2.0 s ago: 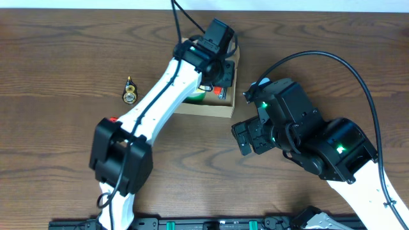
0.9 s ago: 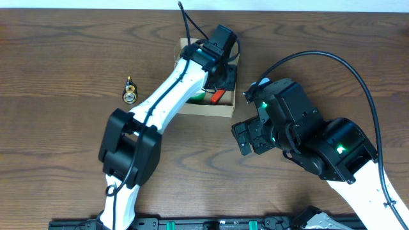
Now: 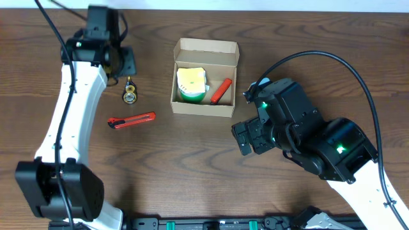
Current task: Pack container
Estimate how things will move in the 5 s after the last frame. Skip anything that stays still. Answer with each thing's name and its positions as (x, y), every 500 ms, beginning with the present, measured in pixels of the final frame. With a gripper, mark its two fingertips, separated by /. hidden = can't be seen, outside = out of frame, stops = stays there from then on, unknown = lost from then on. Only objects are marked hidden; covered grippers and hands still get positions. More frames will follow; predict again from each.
black and yellow correction tape dispenser: (130, 91) (130, 91) hidden hidden (129, 85) hidden hidden hidden (229, 95) stops
robot's left gripper: (109, 70)/(130, 68) (110, 83)/(139, 83) (117, 93)/(142, 93) (124, 95)/(138, 95) (124, 98)/(136, 98) (163, 57)/(175, 58) (214, 84)/(225, 88) (211, 79)/(225, 83) (209, 81)/(224, 85) (168, 55)/(182, 56) (120, 78)/(129, 75)

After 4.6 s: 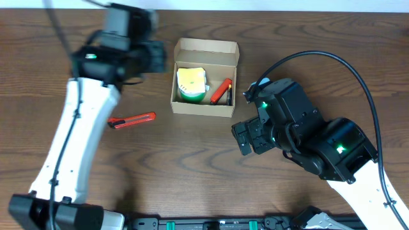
robot's left gripper: (149, 55)/(163, 55) (122, 86)/(131, 83) (124, 104)/(136, 98) (118, 128)/(131, 108) (112, 130)/(124, 103) (116, 133)/(125, 106) (116, 137)/(125, 110) (119, 135)/(125, 116) (119, 133)/(125, 117) (120, 128)/(125, 113) (120, 128)/(125, 114)

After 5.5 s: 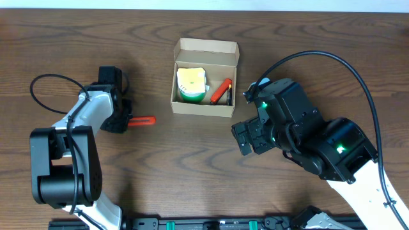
red utility knife: (132, 121) (132, 124) (169, 76) (213, 69) (224, 83) (216, 86) (209, 91) (210, 96) (212, 100) hidden hidden
robot's left gripper: (122, 127)/(124, 119) (124, 124)/(125, 122) (147, 54)/(150, 53) (223, 62)/(225, 63) (222, 73)/(224, 74) (216, 74)/(218, 75) (214, 77)/(215, 79) (219, 91)/(220, 93) (219, 88)/(220, 97) (216, 84)/(217, 95) (186, 51)/(186, 51)

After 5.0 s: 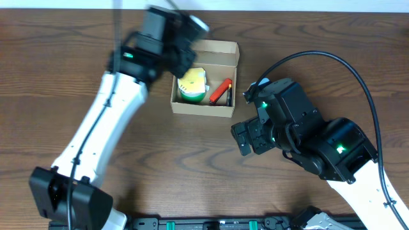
cardboard box with hinged lid: (204, 78) (204, 78) (204, 78) (204, 78) (204, 78) (204, 68) (203, 68) (203, 82) (203, 88) stops
robot's left gripper: (186, 51)/(186, 51) (158, 60)/(159, 60) (167, 58)/(167, 58) (169, 54)/(170, 54) (175, 56)/(175, 56) (179, 47)/(179, 47) (178, 37)/(178, 37) (177, 36)/(178, 36) (168, 64)/(169, 64) (184, 86)/(185, 87) (184, 95)/(184, 96)
robot's right gripper: (233, 131)/(268, 116) (230, 130)/(264, 114) (257, 82)/(257, 82) (259, 68)/(259, 68) (236, 63)/(236, 63) (230, 54)/(230, 54) (230, 46)/(230, 46) (230, 54)/(230, 54) (240, 67)/(240, 67) (227, 88)/(227, 88) (229, 95)/(229, 95)

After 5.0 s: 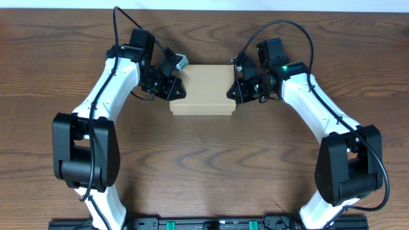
robot's left gripper: (184, 95)/(184, 96) (180, 86)/(180, 86) (162, 114)/(162, 115) (153, 133)/(177, 156) (140, 130)/(168, 150) (107, 126)/(144, 140) (100, 147)/(133, 146) (104, 153)/(135, 150) stops
robot's right gripper: (229, 95)/(229, 95) (232, 67)/(232, 67) (250, 99)/(250, 99) (239, 145)/(264, 127) (238, 145)/(263, 127) (238, 145)/(263, 127) (238, 145)/(263, 128) (238, 145)/(263, 128) (238, 145)/(263, 128) (244, 161)/(269, 135) (251, 183)/(275, 157)

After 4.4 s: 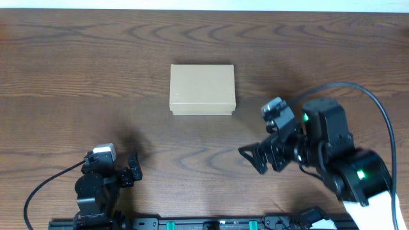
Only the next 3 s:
robot's right gripper: (241, 151)/(267, 130) (252, 182)/(276, 155) (247, 186)/(269, 161) stops

